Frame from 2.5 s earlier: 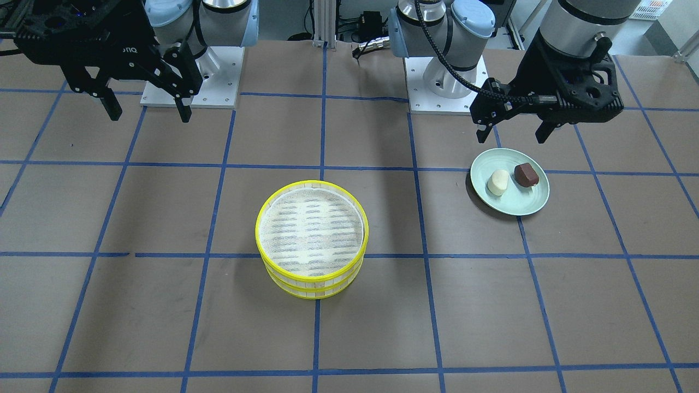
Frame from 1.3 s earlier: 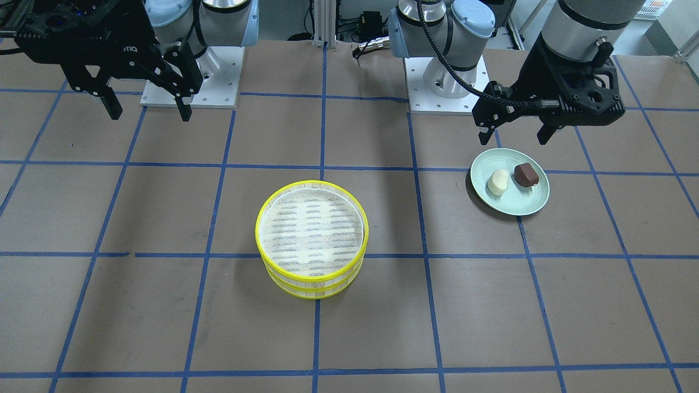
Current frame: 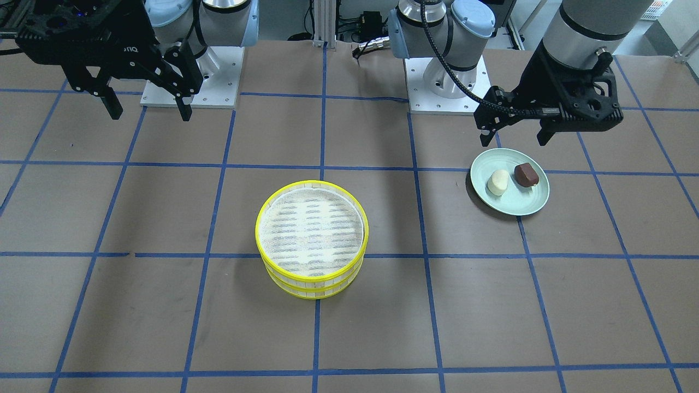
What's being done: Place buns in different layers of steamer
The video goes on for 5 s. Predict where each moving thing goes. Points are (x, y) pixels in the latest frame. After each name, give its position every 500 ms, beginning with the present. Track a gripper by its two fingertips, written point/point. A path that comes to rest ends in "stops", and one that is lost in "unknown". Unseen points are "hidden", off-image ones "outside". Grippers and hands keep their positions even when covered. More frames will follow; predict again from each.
yellow-rimmed steamer layer: (312, 234) (312, 234) (312, 234) (312, 234) (312, 234) (312, 234) (312, 234) (307, 222) (289, 196) (258, 162) (228, 129)
robot's left gripper: (537, 143)/(485, 144) (543, 143)/(492, 145) (545, 144)/(496, 147) (559, 150)/(513, 151) (554, 162)/(514, 156) (535, 167)/(500, 159) (521, 180)/(489, 172) (515, 185)/(485, 177) (515, 181)/(488, 174) (507, 185)/(485, 179) (505, 189)/(500, 187)
robot's right gripper: (186, 118)/(121, 117) (186, 118)/(121, 116) (186, 118)/(122, 116) (199, 136)/(140, 135) (253, 200)/(200, 201) (272, 230)/(232, 231) (267, 232)/(244, 233) (254, 225)/(250, 225) (229, 181)/(225, 181) (175, 136)/(171, 136) (163, 119)/(158, 119)

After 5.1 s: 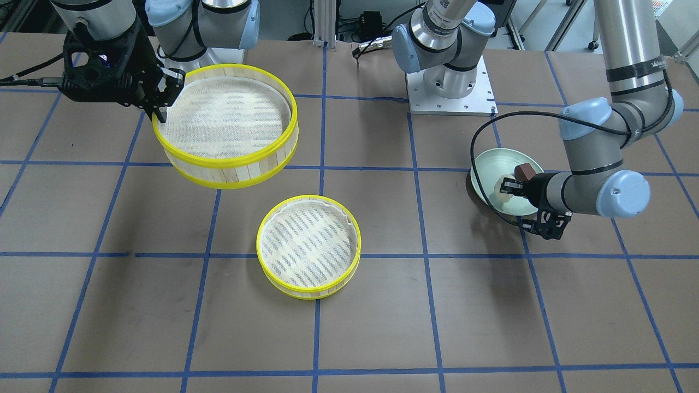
yellow-rimmed steamer layer: (225, 126) (225, 126) (225, 126) (225, 125) (226, 125) (226, 124) (226, 124) (226, 129) (228, 148) (243, 170) (269, 195)
white bun: (501, 190) (494, 207) (485, 224) (434, 229) (383, 235) (339, 242) (323, 255) (315, 263) (331, 255) hidden hidden
robot's left gripper: (506, 189)/(502, 188) (517, 193)/(513, 192) (487, 222)/(485, 222) (424, 233)/(421, 233) (366, 230)/(363, 230) (340, 241)/(338, 242) (333, 237)/(322, 239) (348, 231)/(313, 239) (375, 236)/(339, 246) (465, 225)/(426, 234) (537, 187)/(494, 194)
robot's right gripper: (163, 119)/(158, 119) (162, 119)/(158, 119) (163, 119)/(158, 119) (163, 118)/(158, 118) (163, 118)/(159, 118) (164, 118)/(159, 118) (164, 118)/(159, 118) (163, 118)/(159, 118) (164, 128)/(160, 128) (195, 184)/(191, 184) (243, 216)/(239, 216)

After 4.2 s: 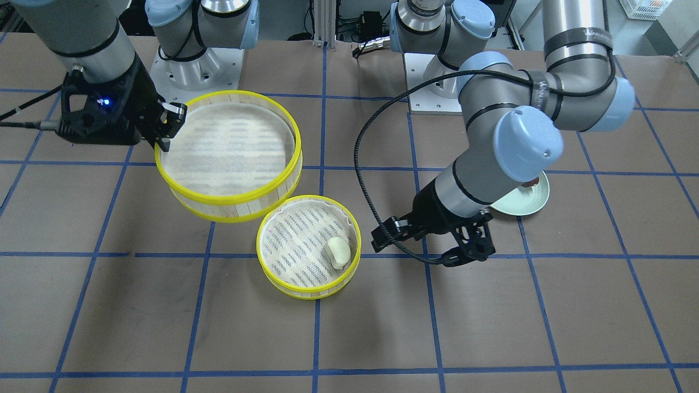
yellow-rimmed steamer layer: (228, 156) (254, 181) (279, 206) (305, 230) stops
robot's left gripper: (409, 237)/(372, 247) (498, 208)/(457, 216) (555, 178)/(514, 184) (565, 166)/(530, 173) (560, 167)/(527, 171) (571, 163)/(538, 168) (574, 161)/(541, 167) (573, 161)/(540, 166) (574, 162)/(541, 167) (560, 164)/(530, 170) (552, 173)/(525, 181)
robot's right gripper: (167, 146)/(162, 146) (222, 202)/(218, 201) (248, 223)/(244, 222) (252, 225)/(248, 225) (253, 228)/(250, 228) (255, 229)/(251, 229) (257, 226)/(254, 226) (262, 226)/(244, 225) (261, 179)/(210, 176) (249, 120)/(191, 117) (244, 117)/(185, 114)

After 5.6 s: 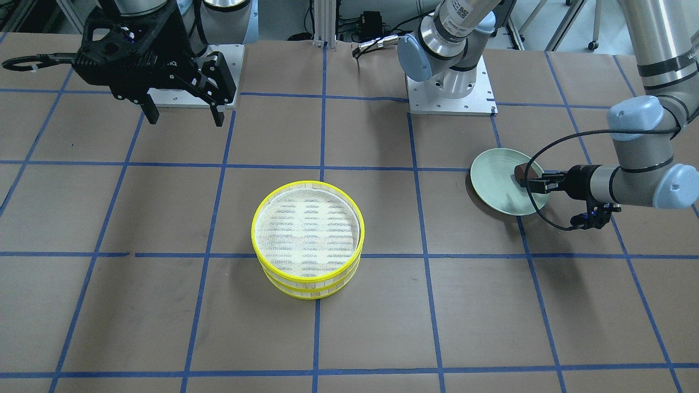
brown bun: (526, 175) (526, 175) (526, 174) (519, 175) (489, 189) (459, 202) (418, 213) (360, 219) (306, 232) (296, 255) (298, 254)
robot's left gripper: (542, 177)/(520, 183) (538, 174)/(517, 180) (536, 174)/(518, 180) (533, 175)/(529, 177) (539, 187)/(535, 188) (497, 207)/(494, 208) (414, 216)/(410, 217) (341, 218)/(336, 219) (317, 216)/(303, 220) (339, 213)/(305, 221) (426, 224)/(386, 224)

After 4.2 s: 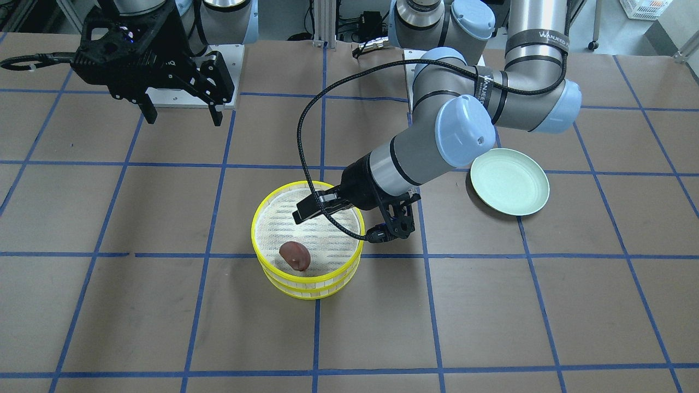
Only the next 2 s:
robot's left gripper: (323, 212)/(297, 219) (364, 221)/(327, 225) (470, 205)/(427, 205) (516, 144)/(467, 147) (525, 126)/(474, 131)

